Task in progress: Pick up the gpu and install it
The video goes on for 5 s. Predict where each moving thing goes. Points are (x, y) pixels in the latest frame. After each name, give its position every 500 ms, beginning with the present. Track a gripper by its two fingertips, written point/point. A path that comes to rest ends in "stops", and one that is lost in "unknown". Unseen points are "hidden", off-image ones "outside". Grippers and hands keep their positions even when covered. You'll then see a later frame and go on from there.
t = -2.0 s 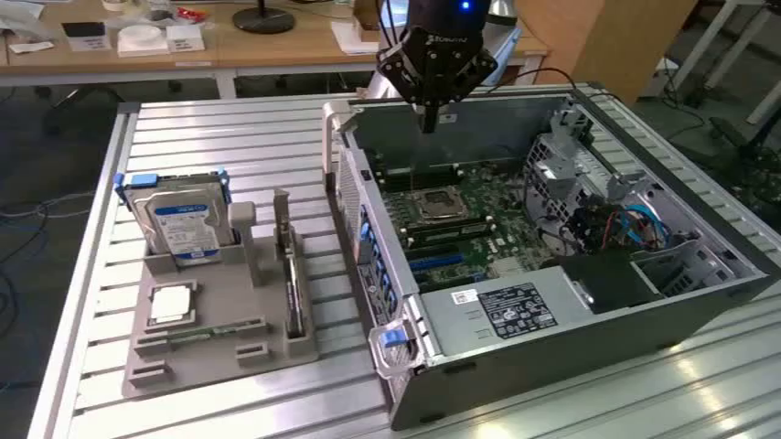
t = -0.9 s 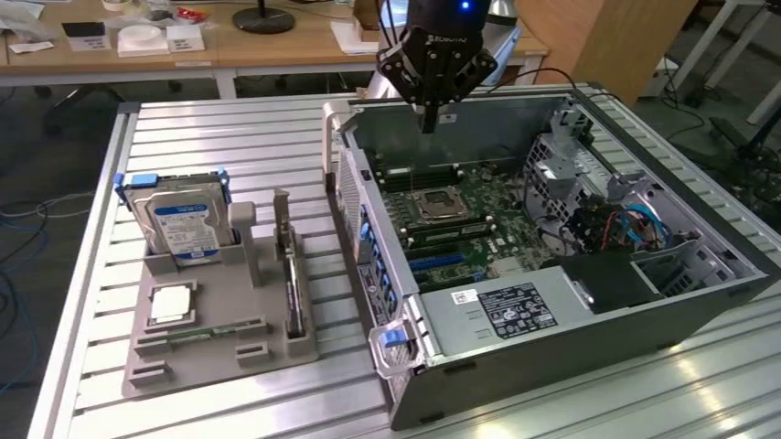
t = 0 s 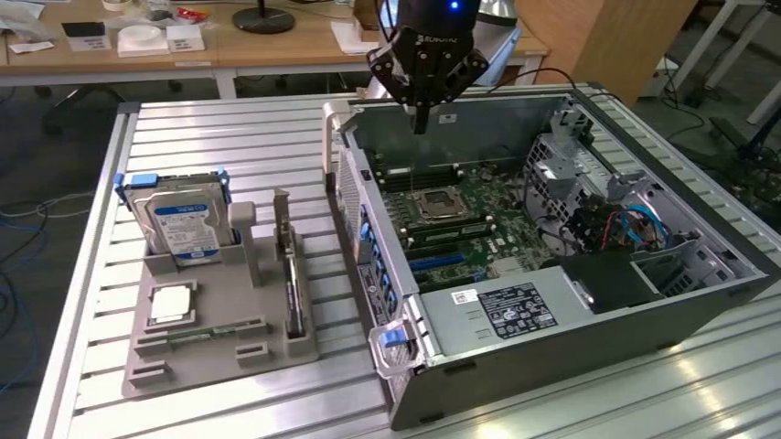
gripper: (416, 129)/(416, 129) (411, 130)/(410, 130) (404, 130)/(403, 131) (400, 131)/(399, 131) (394, 132)/(394, 132) (389, 132)/(389, 132) (382, 133)/(381, 133) (375, 134)/(374, 134) (365, 135)/(364, 135) (352, 137)/(351, 137) (336, 139)/(335, 139)

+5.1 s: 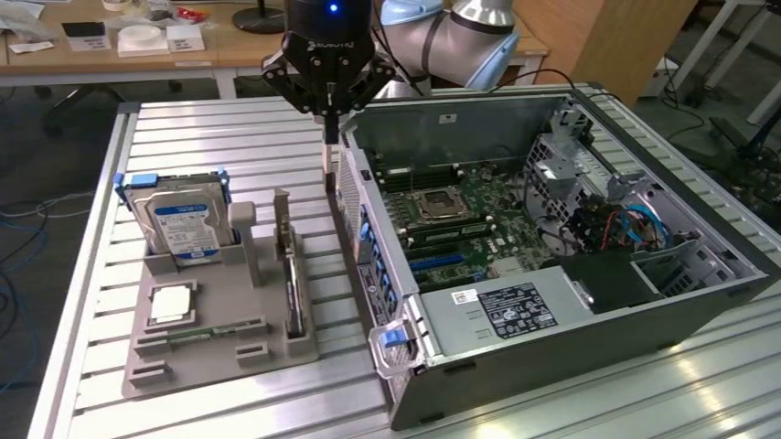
gripper: (333, 139)/(333, 139) (323, 140)/(322, 140) (311, 142)/(310, 142) (300, 143)/(299, 143) (290, 144)/(289, 144) (289, 144)/(289, 144) (288, 144)/(287, 145) (283, 145)/(282, 145) (283, 149)/(282, 149) (285, 159)/(284, 159) (287, 169)/(286, 169)

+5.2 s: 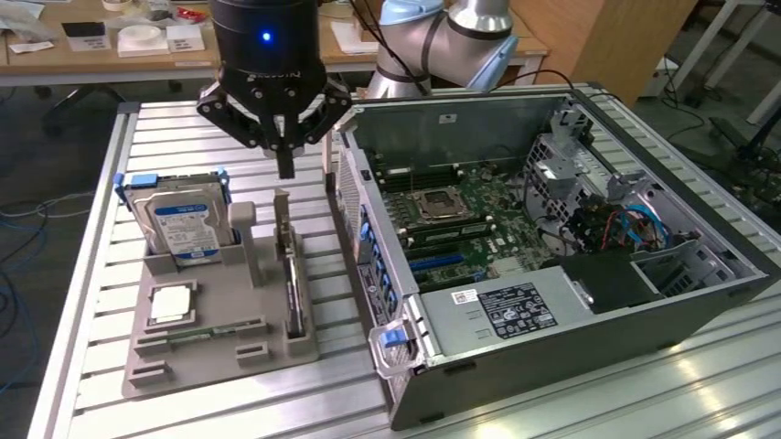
gripper: (287, 172)/(287, 172) (289, 179)/(288, 179) (290, 187)/(289, 188) (290, 191)/(289, 191) (282, 193)/(282, 193) stops

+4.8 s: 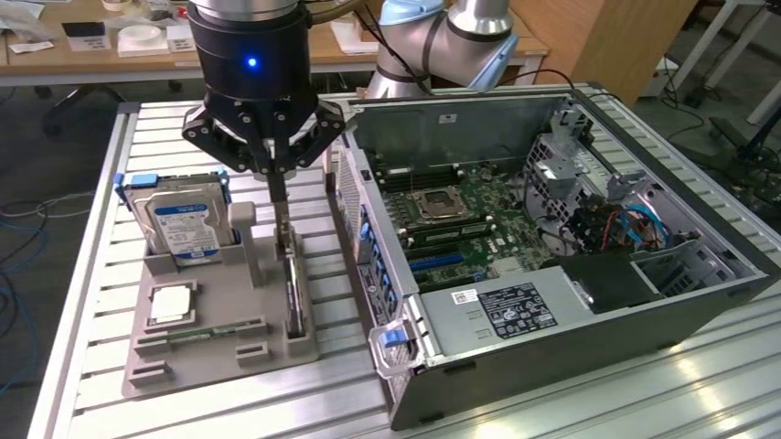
gripper: (280, 196)/(279, 196) (285, 196)/(273, 197) (293, 195)/(266, 197) (296, 195)/(262, 198) (297, 201)/(263, 204) (297, 207)/(264, 210) (297, 213)/(265, 216) (298, 219)/(266, 222) (298, 225)/(267, 228) stops

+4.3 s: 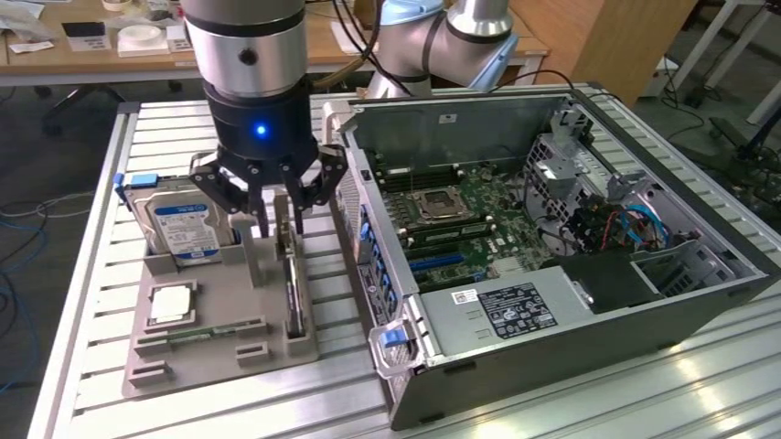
gripper: (299, 228)/(268, 231) (299, 229)/(268, 232) (299, 233)/(269, 236) (300, 238)/(270, 241) (300, 243)/(271, 246) (301, 248)/(272, 251) (301, 253)/(272, 256) (301, 256)/(273, 259) stops

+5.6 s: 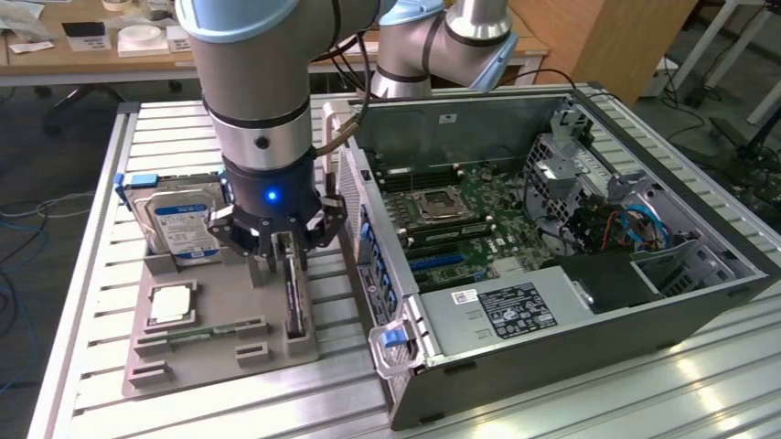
gripper: (303, 265)/(276, 268) (304, 268)/(276, 272) (305, 271)/(277, 275) (305, 274)/(278, 277) (306, 278)/(279, 281) stops

